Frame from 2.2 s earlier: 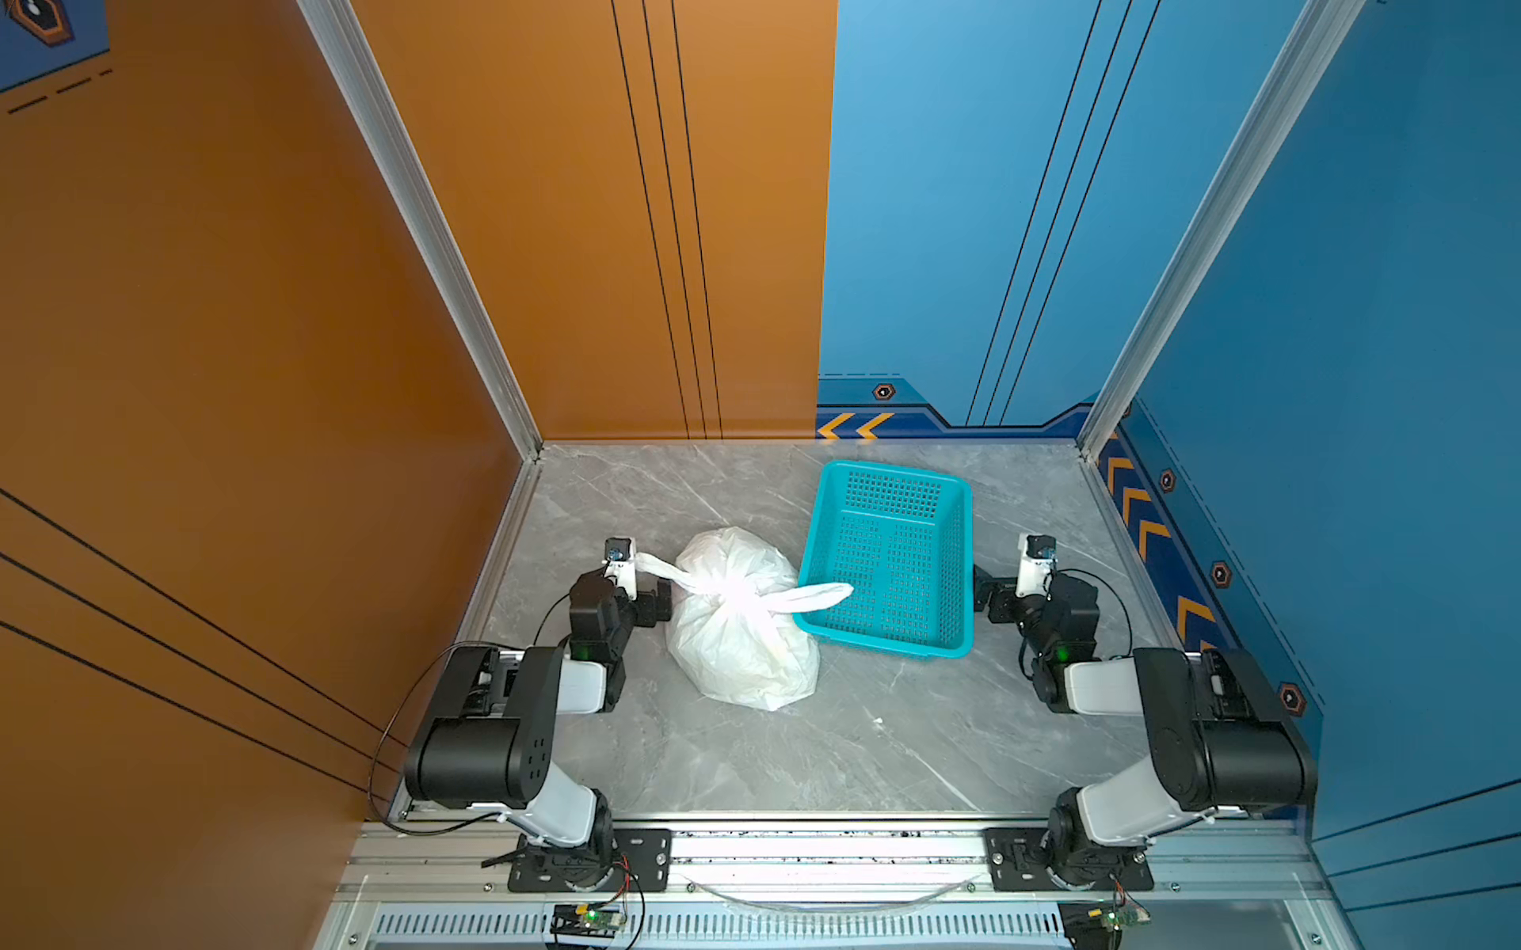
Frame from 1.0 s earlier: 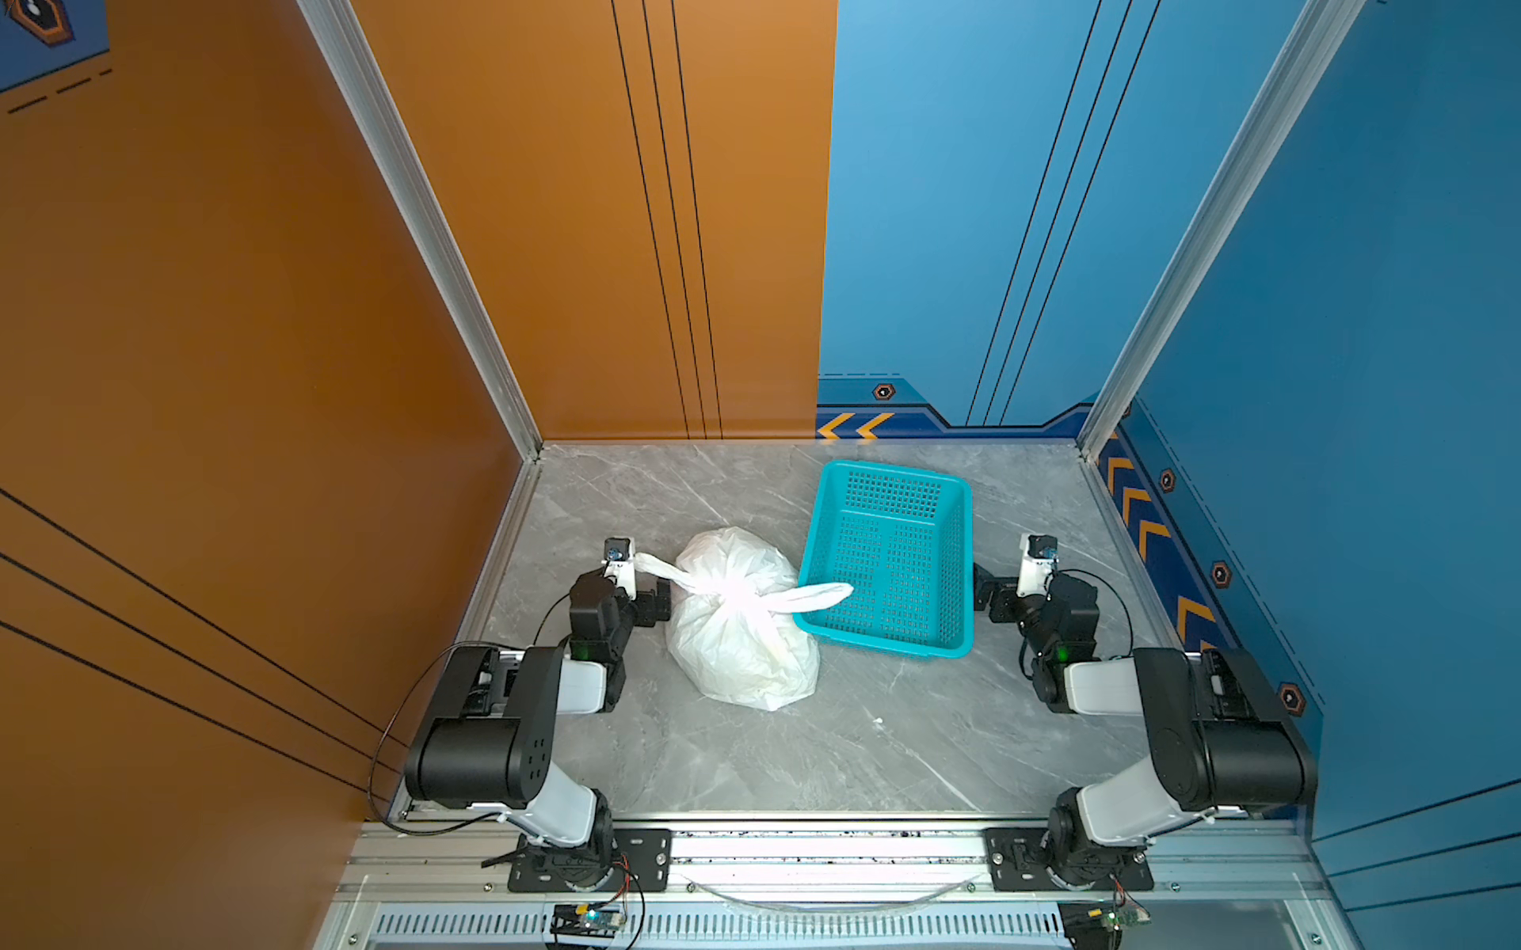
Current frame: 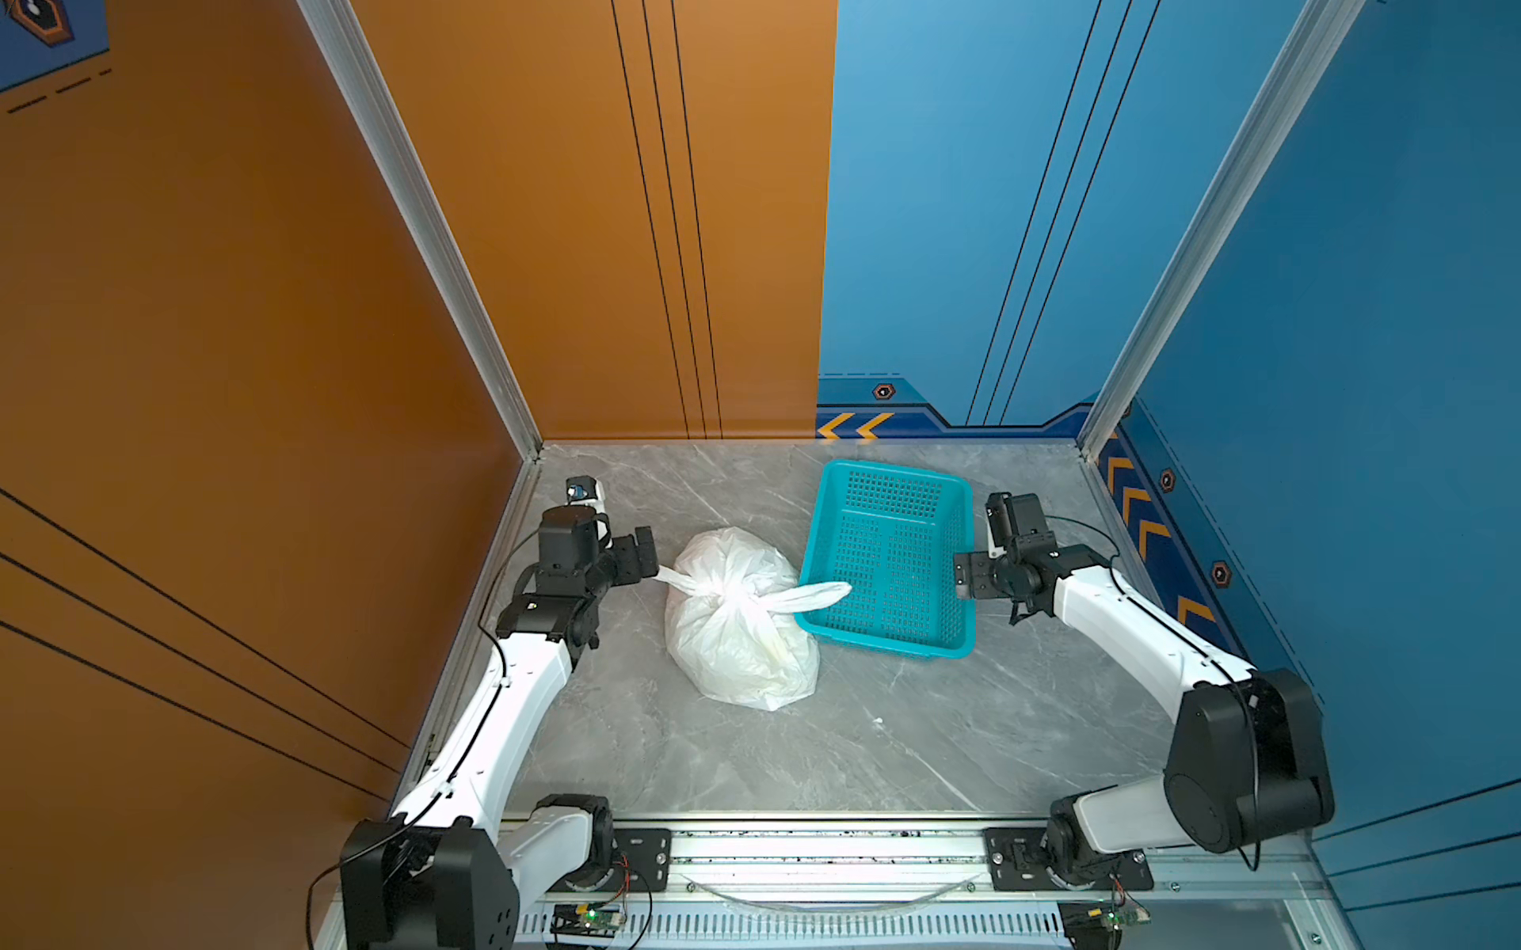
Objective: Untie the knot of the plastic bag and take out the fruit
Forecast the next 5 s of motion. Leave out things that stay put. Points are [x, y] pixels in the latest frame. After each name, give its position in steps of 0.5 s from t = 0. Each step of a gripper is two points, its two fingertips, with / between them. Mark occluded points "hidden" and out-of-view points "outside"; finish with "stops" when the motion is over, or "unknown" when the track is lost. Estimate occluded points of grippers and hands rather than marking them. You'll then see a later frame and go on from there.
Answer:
white plastic bag: [741, 617] [741, 617] [741, 617] [741, 617] [741, 617] [741, 617] [741, 617] [742, 617] [751, 617] [772, 615] [810, 689]
teal plastic basket: [889, 556] [915, 559] [941, 563] [946, 558] [1008, 518] [1016, 498] [1000, 505] stops
robot's left gripper: [588, 543]/[650, 534] [622, 563]/[681, 557] [640, 560]/[697, 554] [638, 570]/[695, 563] [639, 580]/[695, 572] [639, 579]/[695, 571] [632, 592]/[689, 585] [626, 613]/[684, 606] [632, 625]/[690, 618] [654, 632]/[712, 631] [703, 644]/[760, 660]
robot's right gripper: [963, 575]/[1025, 572] [1007, 559]/[1071, 560] [872, 563]/[925, 542] [871, 588]/[889, 581] [935, 537]/[942, 535] [921, 516]/[958, 510] [838, 526]/[888, 502] [729, 585]/[773, 555] [732, 569]/[756, 559] [789, 568]/[790, 567] [836, 646]/[838, 646]

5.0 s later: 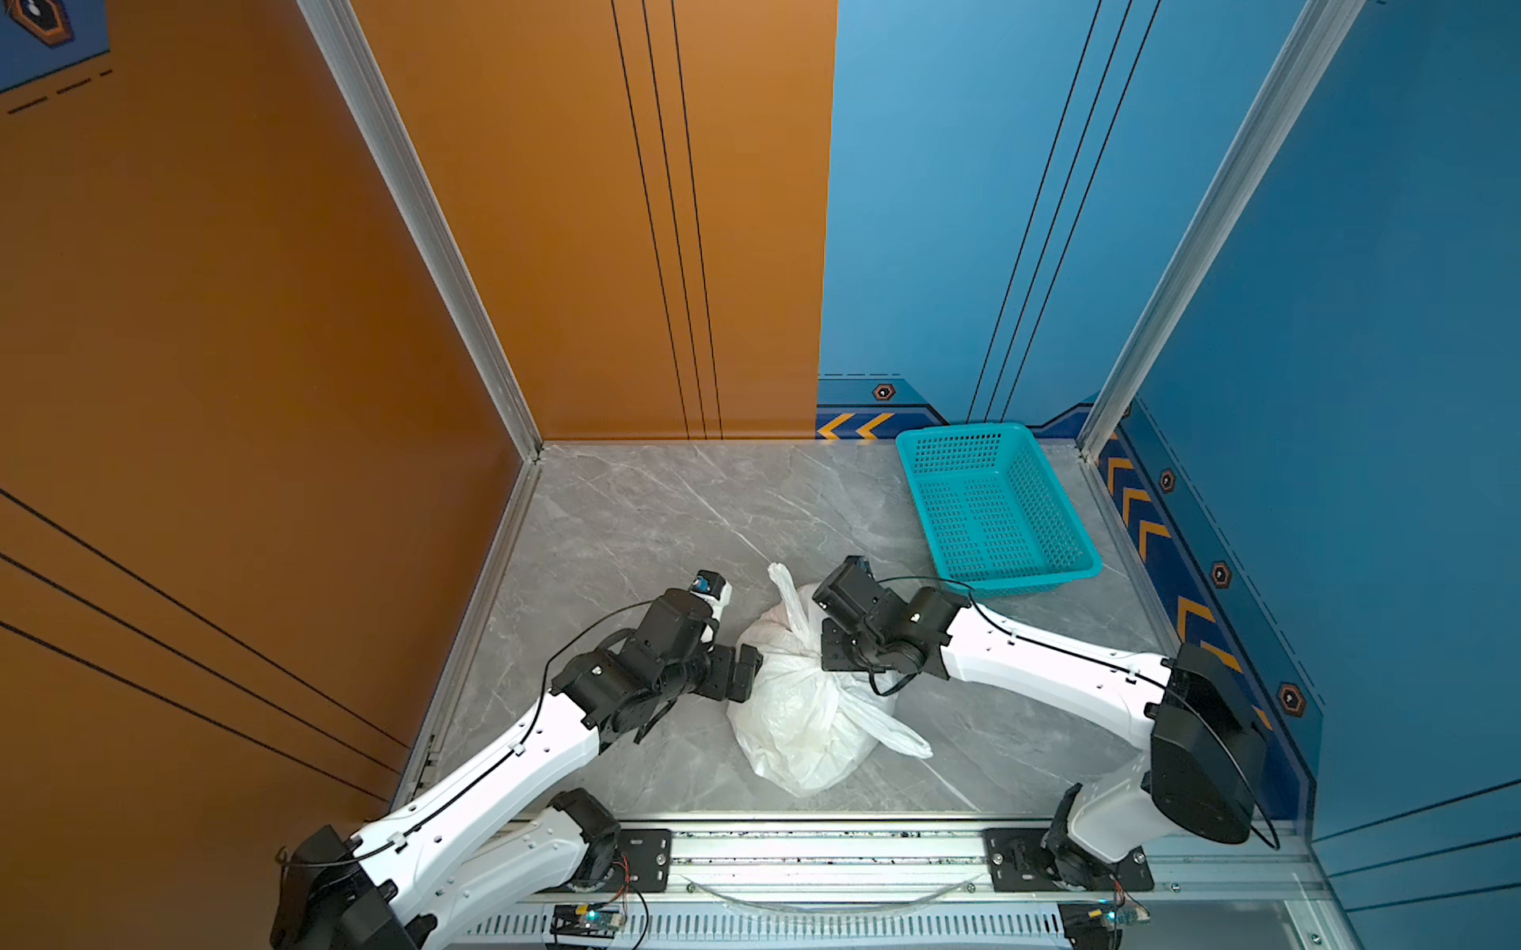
white plastic bag: [810, 689] [818, 691] [815, 679] [811, 675] [808, 676] [808, 673] [812, 667] stops
robot's left gripper: [703, 644]/[760, 660] [746, 663]/[800, 695] [773, 668]/[775, 669] [764, 636]/[765, 637] [757, 646]/[758, 646] [763, 641]/[764, 642] [768, 637]/[768, 638] [762, 625]/[763, 625] [718, 611]/[719, 612] [732, 609]/[733, 609] [733, 605]/[734, 606]
robot's right gripper: [836, 646]/[838, 646] [845, 606]/[893, 605] [815, 598]/[865, 589] [836, 609]/[842, 608] [891, 628]/[893, 628] [813, 646]/[848, 625] [833, 640]/[849, 627] [872, 620]/[874, 619] [923, 645]/[925, 644] [859, 615]/[894, 595] [857, 600]/[865, 596]

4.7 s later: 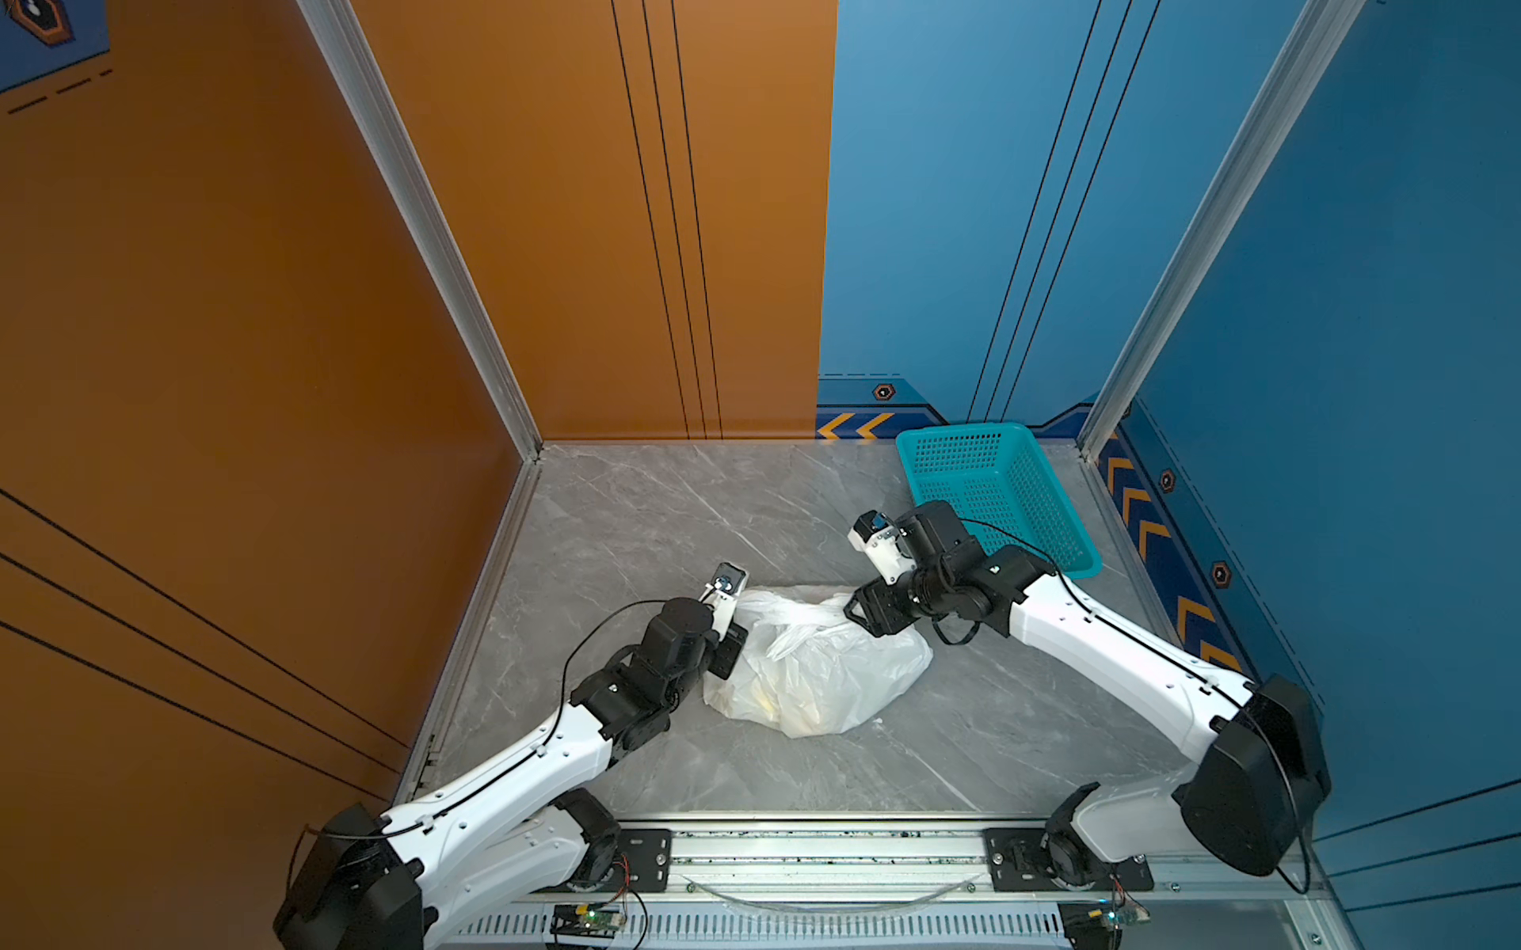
robot's left gripper: [733, 606]/[734, 607] [733, 604]/[734, 605] [718, 603]/[719, 604] [685, 580]/[745, 608] [753, 586]/[794, 639] [775, 604]/[776, 605] [732, 613]/[734, 613] [744, 636]/[745, 637] [750, 655]/[751, 656] stops
robot's right gripper: [846, 613]/[876, 595] [860, 600]/[861, 599] [906, 616]/[907, 615] [902, 628]/[904, 628] [901, 625]/[902, 625] [904, 622]/[905, 622] [928, 640]/[929, 640] [909, 659]/[928, 654] [831, 637]/[869, 604] [813, 686]/[847, 640] [823, 719]/[864, 671]

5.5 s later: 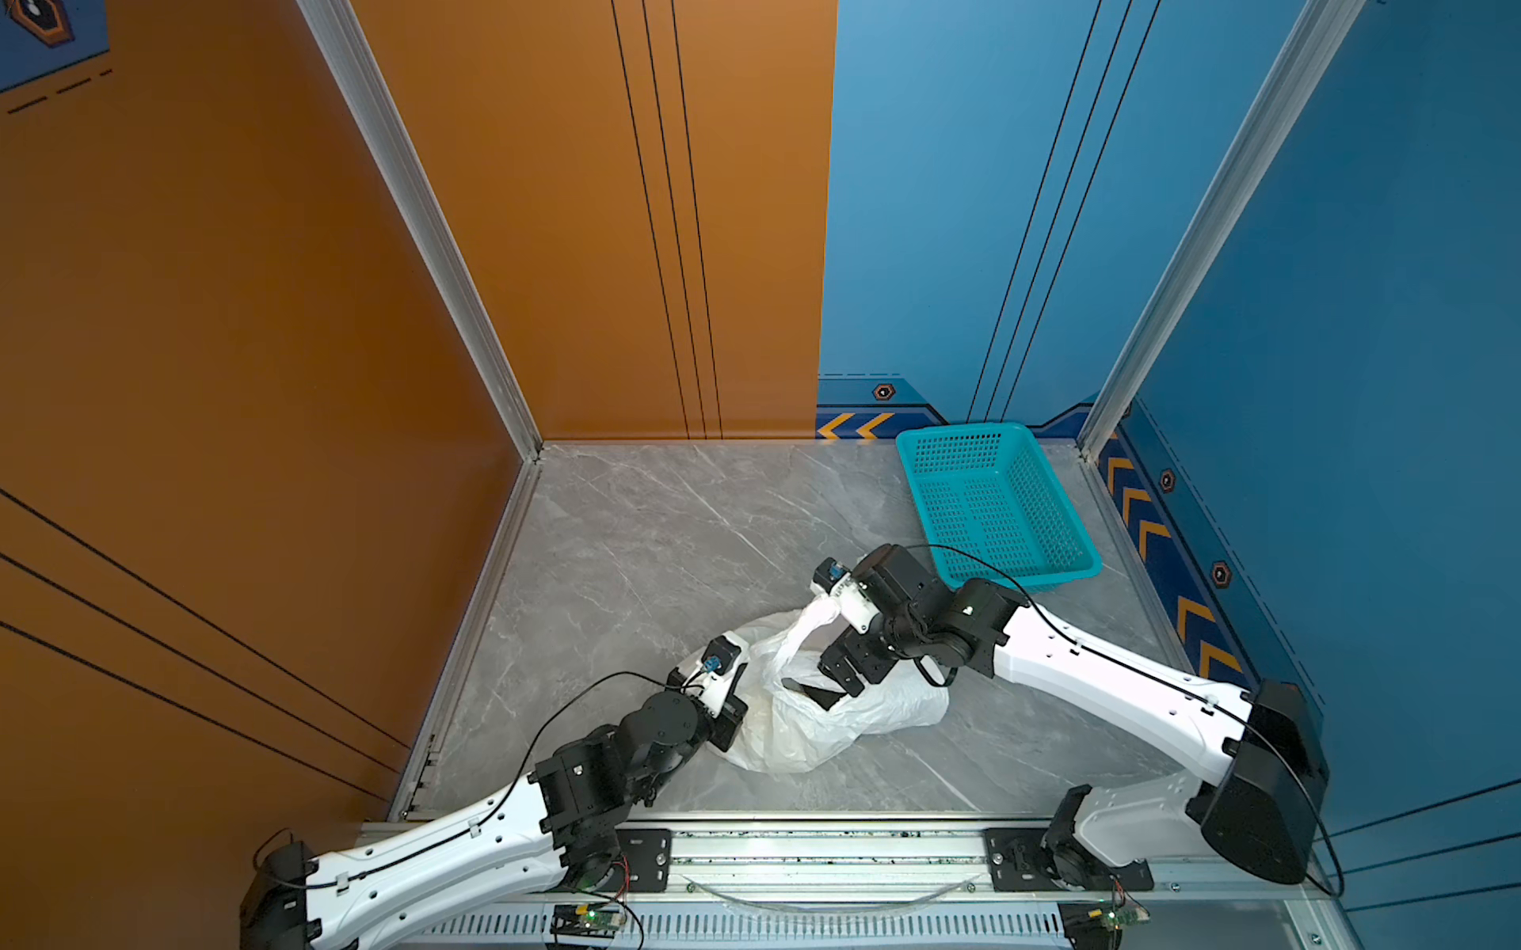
white plastic bag: [815, 684] [815, 681] [820, 676] [825, 671] [824, 667] [827, 657] [822, 647] [810, 643] [808, 641] [806, 641] [799, 625]
robot's left gripper: [746, 662]/[747, 663] [748, 660]/[749, 660] [728, 644]/[765, 670] [755, 614]/[812, 655] [751, 583]/[812, 608] [668, 594]/[729, 605] [689, 597]/[754, 622] [729, 548]/[790, 580] [725, 533]/[785, 562] [714, 531]/[770, 556] [704, 553]/[722, 559]
robot's right gripper: [822, 668]/[863, 622] [791, 671]/[813, 640] [831, 605]/[832, 604] [834, 589]/[836, 588] [830, 583]/[832, 582] [864, 565]/[866, 564] [859, 553]/[860, 552] [811, 551]/[813, 551] [806, 549]/[808, 548] [806, 548]/[808, 547] [817, 532]/[819, 531]

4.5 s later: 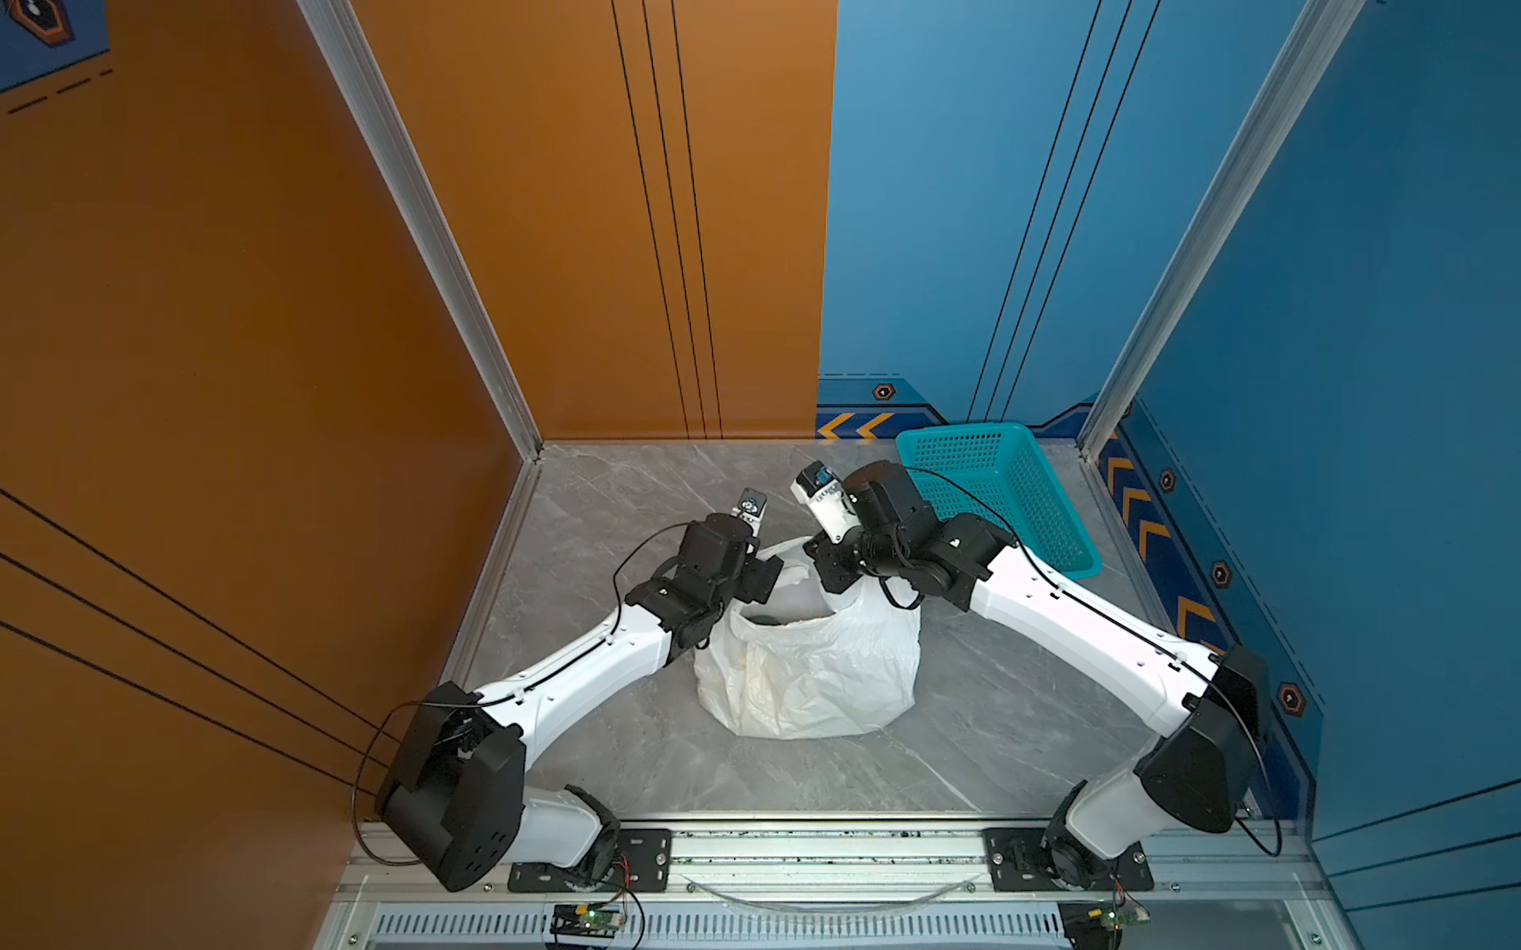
white plastic bag: [806, 641] [799, 625] [799, 635] [799, 646] [799, 636] [822, 601] [823, 598] [811, 616] [806, 625] stops
orange fruit: hidden hidden hidden [784, 632] [775, 617] [798, 584] [794, 583] [797, 592] [793, 598] [786, 604] [780, 613]
robot's left gripper: [715, 531]/[770, 556] [704, 553]/[722, 559] [722, 579]/[724, 579] [723, 590]/[724, 590] [727, 590]/[728, 590] [757, 554]/[758, 554] [752, 559]/[753, 559] [739, 563]/[741, 563] [734, 580]/[736, 580] [728, 593]/[736, 594] [714, 592]/[754, 596]
robot's right gripper: [806, 549]/[808, 548] [817, 532]/[819, 531] [796, 582]/[835, 550] [775, 609]/[810, 587] [777, 587]/[824, 579] [828, 523]/[880, 521] [792, 580]/[844, 567] [812, 649]/[861, 633] [817, 700]/[871, 678] [802, 645]/[854, 634] [751, 666]/[800, 651]

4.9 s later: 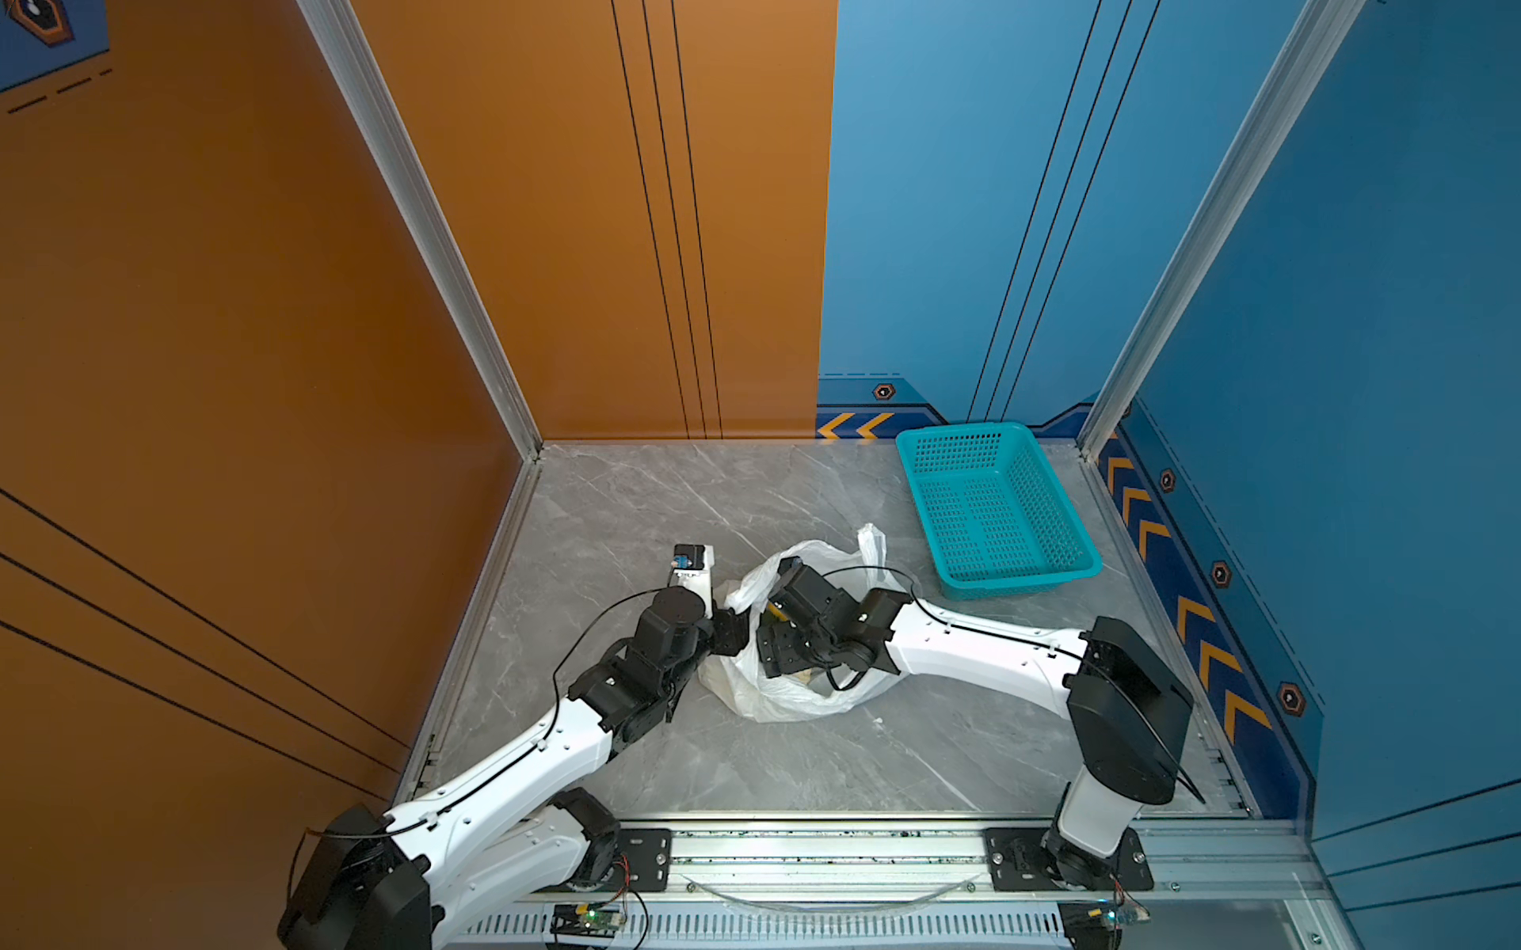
white plastic bag: [803, 634] [801, 641] [794, 648] [799, 650] [807, 652] [815, 653] [821, 652] [827, 647] stops
robot's left gripper: [713, 591]/[751, 594] [706, 610]/[755, 613] [687, 633]/[748, 635] [706, 649]/[761, 654] [707, 682]/[765, 702] [727, 672]/[780, 709] [750, 645]/[803, 688] [729, 613]/[792, 635] [700, 610]/[715, 612] [769, 580]/[770, 580] [740, 572]/[771, 578]
robot's right gripper: [760, 652]/[811, 639] [770, 672]/[819, 661] [788, 666]/[839, 657] [787, 653]/[839, 646] [797, 604]/[845, 604] [848, 597]/[894, 600] [835, 609]/[880, 610] [844, 608]/[891, 612] [878, 628]/[926, 633] [812, 636]/[861, 628] [758, 700]/[802, 679]

